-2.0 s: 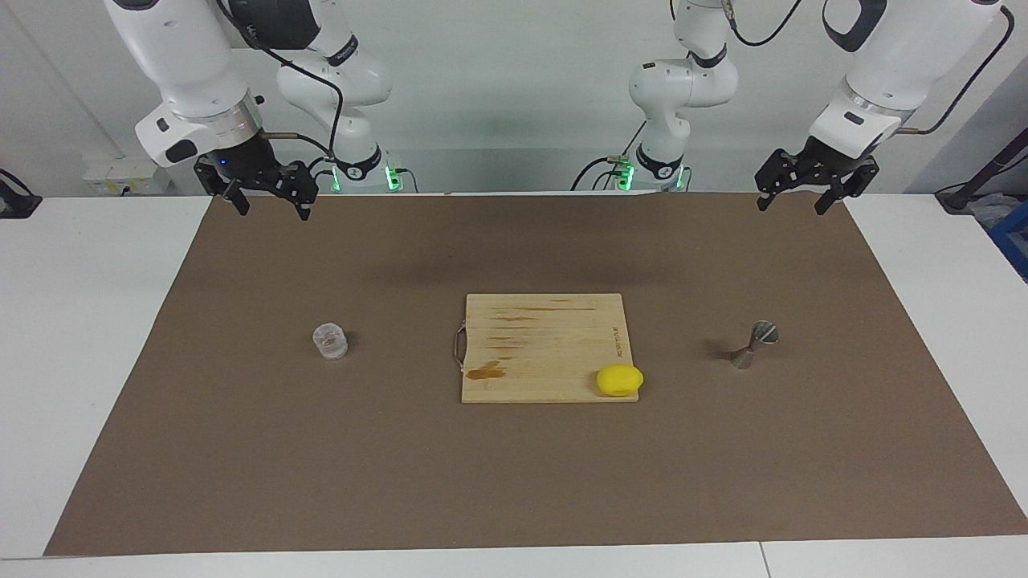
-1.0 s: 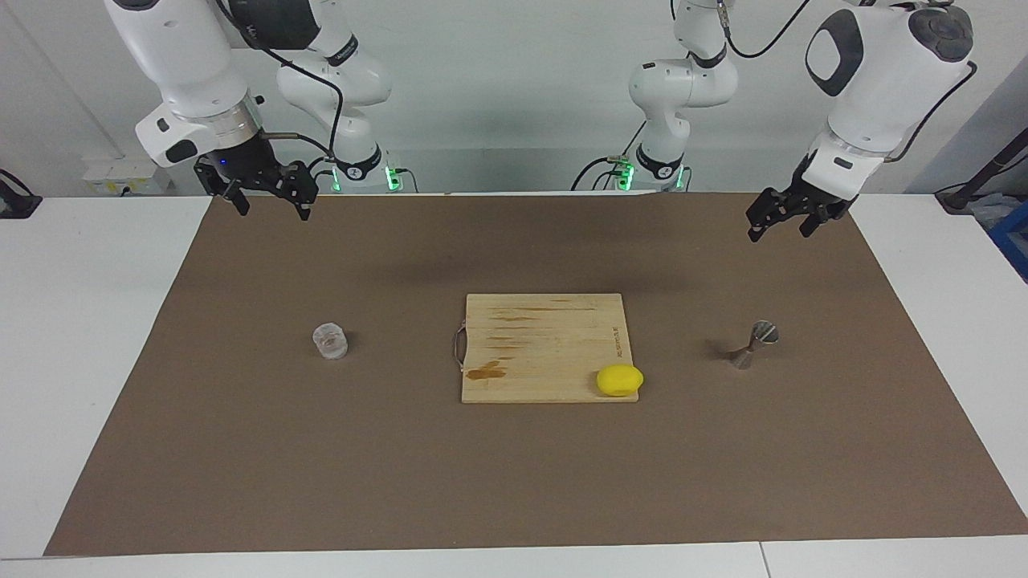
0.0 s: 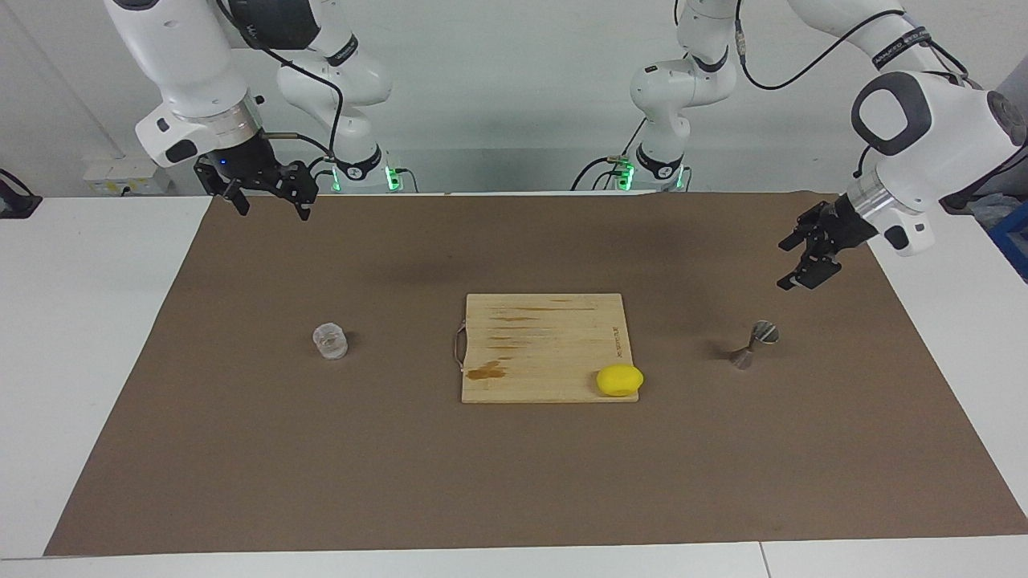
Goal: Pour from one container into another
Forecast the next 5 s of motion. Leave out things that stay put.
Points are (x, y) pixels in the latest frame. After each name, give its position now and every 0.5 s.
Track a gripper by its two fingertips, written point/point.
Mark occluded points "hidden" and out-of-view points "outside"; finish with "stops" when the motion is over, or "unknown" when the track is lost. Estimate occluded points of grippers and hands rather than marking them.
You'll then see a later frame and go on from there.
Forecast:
robot's left gripper: (792, 293)/(786, 256) (824, 320)/(787, 283) (817, 321)/(776, 289) (804, 325)/(762, 297) (794, 332)/(750, 306) (793, 338)/(748, 314) (787, 344)/(741, 322) (785, 346)/(741, 325) (788, 346)/(747, 328) (789, 347)/(751, 330) (782, 347)/(757, 335)
robot's right gripper: (247, 211)/(304, 215) (247, 211)/(304, 215) (245, 207)/(302, 212) (246, 207)/(301, 212) (253, 228)/(303, 237) (260, 239)/(305, 252) (257, 255)/(288, 280) (278, 310)/(292, 344) (275, 321)/(280, 357) (284, 329)/(281, 365) (292, 331)/(285, 372)

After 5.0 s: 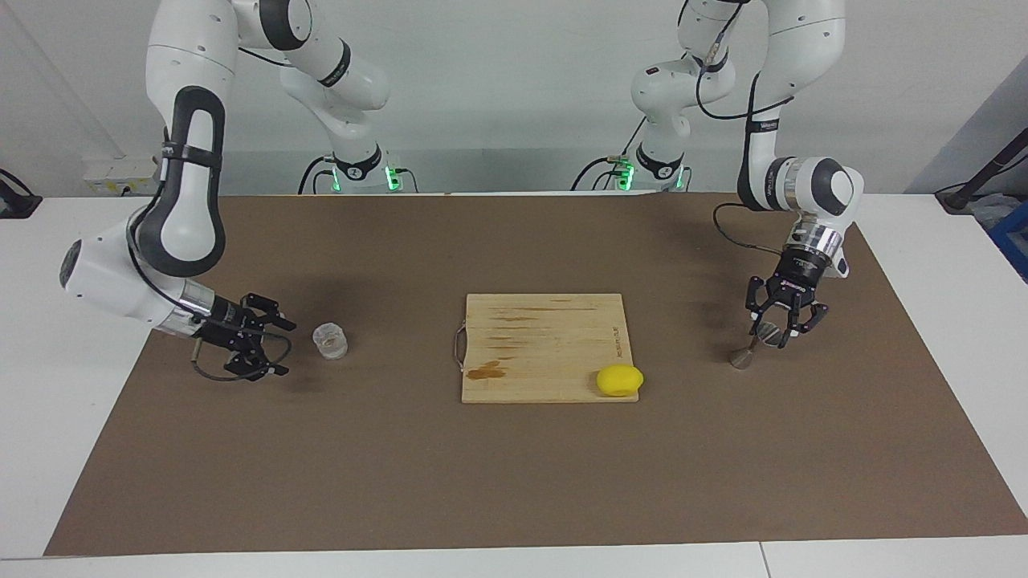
metal jigger: (757, 345) (761, 350) (720, 341) (660, 328) (612, 324) (569, 324) (529, 331) (510, 341) (498, 340) stops
robot's left gripper: (782, 347)/(757, 335) (787, 348)/(760, 337) (747, 340)/(720, 327) (656, 322)/(633, 308) (619, 314)/(597, 299) (580, 310)/(560, 294) (541, 336)/(521, 319) (514, 347)/(497, 330) (500, 344)/(483, 326) stops
robot's right gripper: (292, 330)/(286, 371) (299, 334)/(294, 373) (302, 332)/(298, 370) (304, 330)/(301, 367) (310, 329)/(308, 366) (316, 329)/(312, 366) (321, 327)/(318, 364) (327, 325)/(326, 361) stops

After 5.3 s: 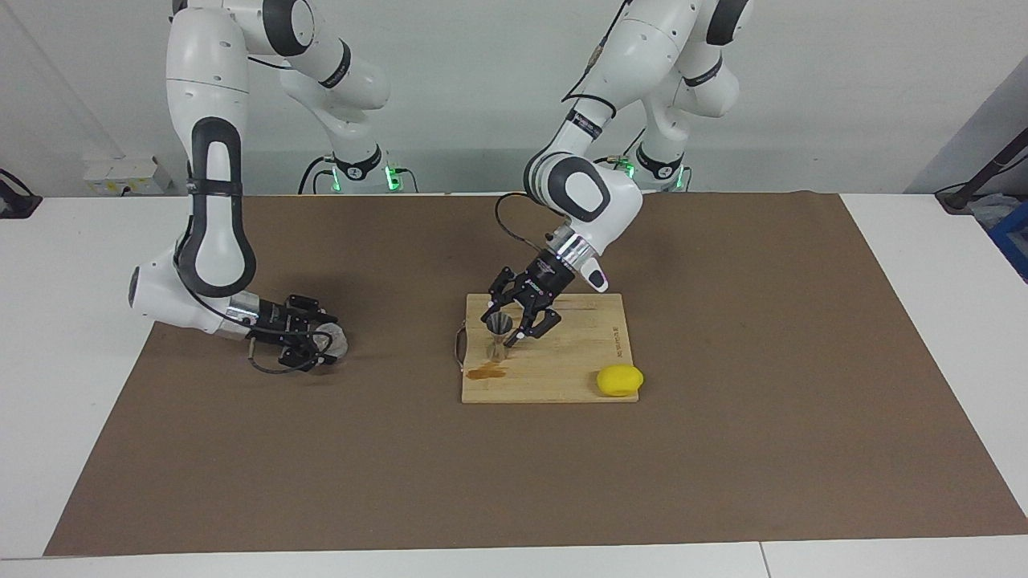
small clear glass: (329, 340) (329, 340) (329, 340) (336, 340) (353, 338) (385, 334) (442, 324) (468, 315) (479, 312) stops
robot's left gripper: (506, 347)/(484, 324) (511, 348)/(484, 319) (523, 337)/(489, 307) (558, 341)/(522, 313) (589, 346)/(564, 318) (602, 334)/(605, 313) (642, 328)/(673, 324) (712, 290)/(759, 298) (765, 246)/(817, 256) (756, 224)/(812, 228) (772, 215)/(827, 218)
robot's right gripper: (335, 324)/(334, 360) (338, 325)/(338, 360) (335, 334)/(333, 359) (335, 338)/(333, 358) (340, 340)/(337, 361) (400, 329)/(397, 353) (444, 322)/(443, 345) (462, 315)/(466, 337) stops

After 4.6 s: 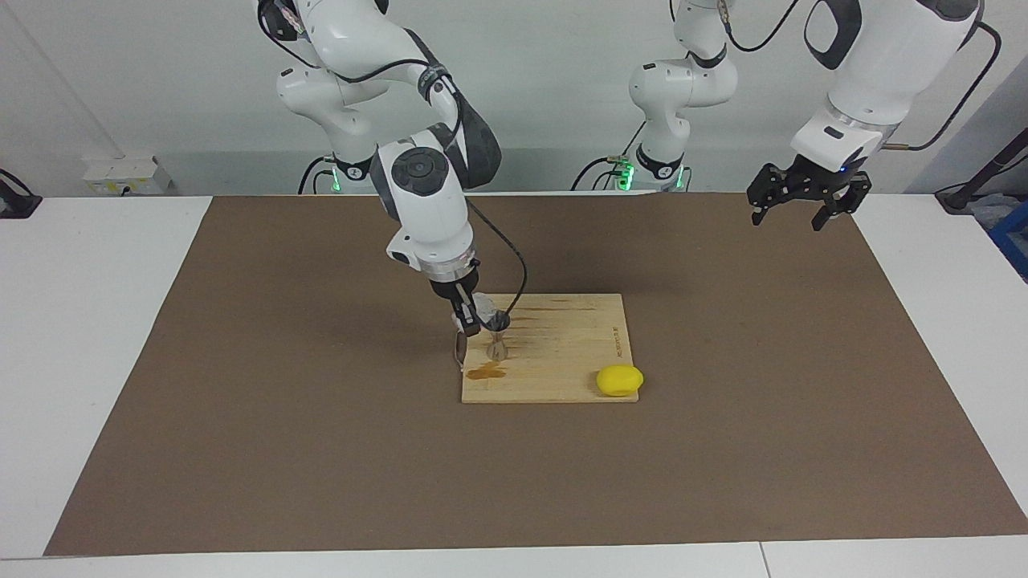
small clear glass: (479, 311) (476, 313) (475, 314) (475, 315) (475, 316) (475, 319) (457, 325) (417, 334) (382, 339) (354, 340) (332, 340)
robot's left gripper: (761, 219)/(817, 223) (772, 205)/(827, 208) (764, 192)/(817, 193) stops
robot's right gripper: (463, 313)/(470, 333) (458, 316)/(466, 336) (457, 319)/(465, 338) (456, 319)/(465, 339) (458, 319)/(466, 339) (461, 318)/(468, 339) (456, 324)/(460, 346) (425, 336)/(428, 358) (372, 339)/(374, 360) (337, 340)/(338, 359) (335, 340)/(335, 359)

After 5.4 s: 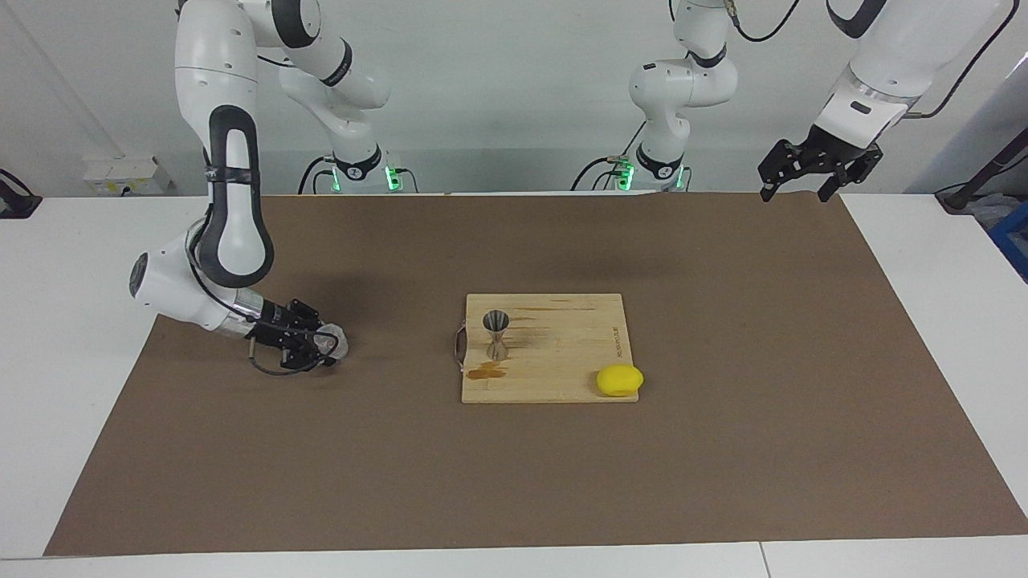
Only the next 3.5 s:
robot's right gripper: (333, 337)/(333, 362) (312, 328)/(311, 363) (291, 311)/(304, 340) (306, 306)/(340, 325) (301, 280)/(343, 293) (248, 235)/(299, 247) (233, 212)/(286, 224) (238, 216)/(292, 227)

